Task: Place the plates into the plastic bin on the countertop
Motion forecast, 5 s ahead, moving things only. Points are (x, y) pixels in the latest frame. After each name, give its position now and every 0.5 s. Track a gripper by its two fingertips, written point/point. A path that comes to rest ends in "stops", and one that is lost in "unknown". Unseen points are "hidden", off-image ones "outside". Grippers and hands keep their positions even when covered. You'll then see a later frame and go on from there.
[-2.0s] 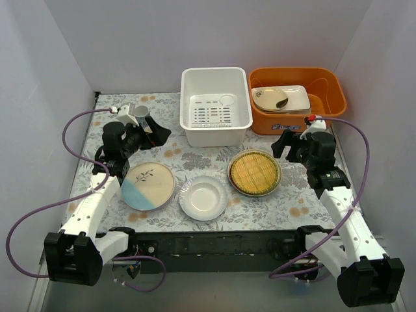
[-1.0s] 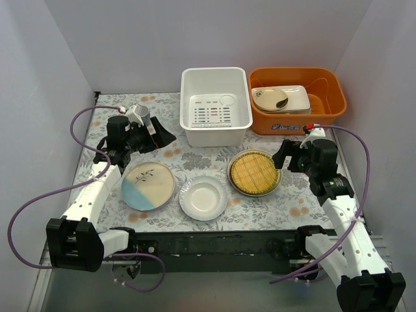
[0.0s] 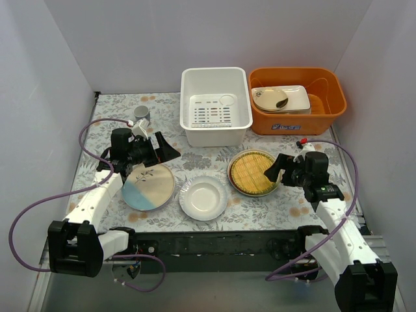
yellow woven plate: (254, 173) (254, 173) (254, 173) (254, 172) (255, 172) (256, 171) (257, 171) (255, 172) (250, 170) (249, 166) (249, 166)
robot's left gripper: (165, 158)/(180, 153) (165, 159)/(180, 154) (165, 159)/(180, 154) (165, 159)/(180, 154) (167, 160)/(181, 155) (168, 159)/(182, 155) (168, 159)/(182, 155) (168, 159)/(182, 155) (168, 159)/(182, 155) (173, 163)/(186, 159) (202, 176)/(216, 175)
robot's right gripper: (265, 172)/(282, 175) (270, 175)/(279, 178) (272, 176)/(273, 177) (272, 175)/(272, 175) (273, 174)/(273, 174) (275, 173)/(275, 173) (276, 170)/(276, 170) (273, 170)/(279, 172) (270, 174)/(272, 175) (272, 171)/(272, 171) (271, 171)/(278, 175)

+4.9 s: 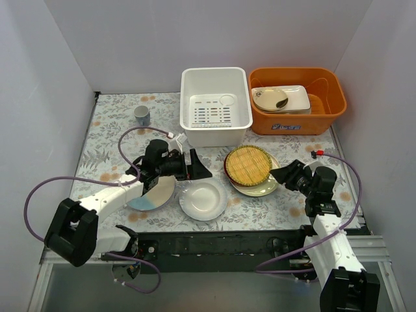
yellow woven plate: (249, 166) (249, 165) (248, 165) (250, 165) (252, 162) (246, 163) (244, 165) (245, 166) (244, 166) (241, 166) (246, 140)
robot's left gripper: (198, 175)/(212, 174) (209, 172)/(224, 172) (209, 173)/(224, 172) (208, 174)/(223, 173) (208, 173)/(223, 172) (210, 170)/(225, 169) (222, 171)/(231, 171) (232, 167)/(233, 167) (231, 169)/(232, 169) (228, 168)/(229, 168) (232, 144)/(234, 144)
robot's right gripper: (271, 170)/(278, 173) (269, 171)/(274, 174) (268, 168)/(268, 168) (270, 165)/(270, 165) (273, 161)/(273, 161) (268, 161)/(268, 161) (265, 162)/(265, 162) (265, 165)/(266, 165) (261, 167)/(265, 170) (261, 171)/(268, 175) (260, 174)/(268, 177)

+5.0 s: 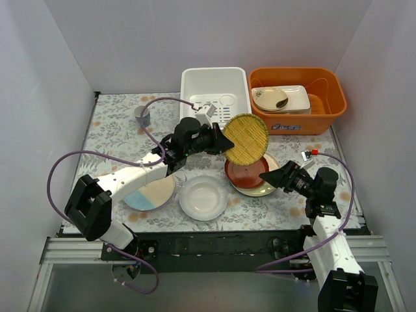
yellow woven plate: (246, 139) (248, 129) (250, 115) (245, 101) (234, 87) (230, 86) (225, 89) (224, 98) (224, 104) (225, 109) (225, 112)
robot's left gripper: (232, 144)/(234, 144) (237, 134)/(238, 134) (237, 116)/(238, 116) (233, 108)/(235, 108) (223, 93)/(225, 93) (219, 92)/(220, 92) (214, 91)/(216, 91) (214, 102)/(215, 102) (214, 109)/(215, 109) (215, 112)/(217, 112) (215, 117)/(218, 116)

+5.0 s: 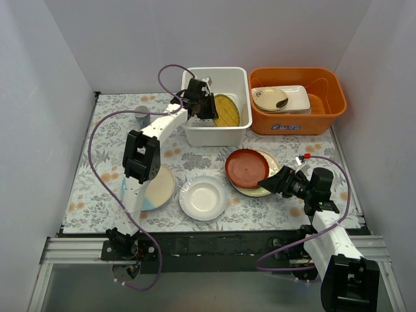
yellow woven plate: (225, 112) (224, 116) (220, 115) stops
robot's left gripper: (215, 117)/(218, 117) (207, 119)/(223, 117) (210, 106)/(229, 103) (214, 93)/(232, 90) (218, 109)/(233, 107) (220, 119)/(234, 120) (223, 137)/(238, 138) (223, 144)/(239, 146) (226, 151)/(242, 153) (227, 154)/(243, 157) (229, 160)/(245, 163)
robot's right gripper: (258, 182)/(268, 185) (259, 180)/(269, 184) (261, 176)/(269, 180) (263, 174)/(268, 178) (266, 171)/(269, 172) (268, 171)/(268, 171) (269, 172)/(269, 172) (270, 174)/(270, 174) (271, 173)/(271, 173) (272, 168)/(272, 168) (271, 167)/(271, 167)

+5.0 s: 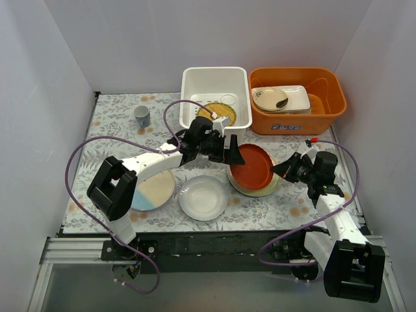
red scalloped plate: (252, 166) (252, 166) (251, 167) (251, 169) (251, 169) (253, 160) (256, 145) (257, 132) (251, 121) (240, 109) (229, 97)
robot's left gripper: (229, 160)/(245, 163) (237, 163)/(241, 163) (237, 163)/(239, 163) (238, 164)/(240, 165) (237, 165)/(239, 165) (239, 155)/(241, 156) (243, 138)/(245, 139) (243, 126)/(245, 127) (236, 116)/(239, 117) (220, 105)/(223, 104) (213, 99)/(216, 98)

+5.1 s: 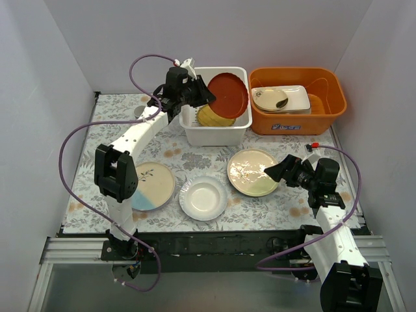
red scalloped plate: (228, 96) (224, 89) (223, 96) (223, 104) (223, 110) (222, 114) (220, 118) stops
robot's left gripper: (213, 98)/(215, 97) (209, 94)/(211, 93) (208, 97)/(211, 96) (208, 104)/(211, 103) (209, 113)/(211, 113) (207, 114)/(212, 113) (200, 114)/(218, 111) (203, 101)/(221, 98) (204, 108)/(222, 106) (207, 113)/(223, 111) (218, 139)/(233, 140)

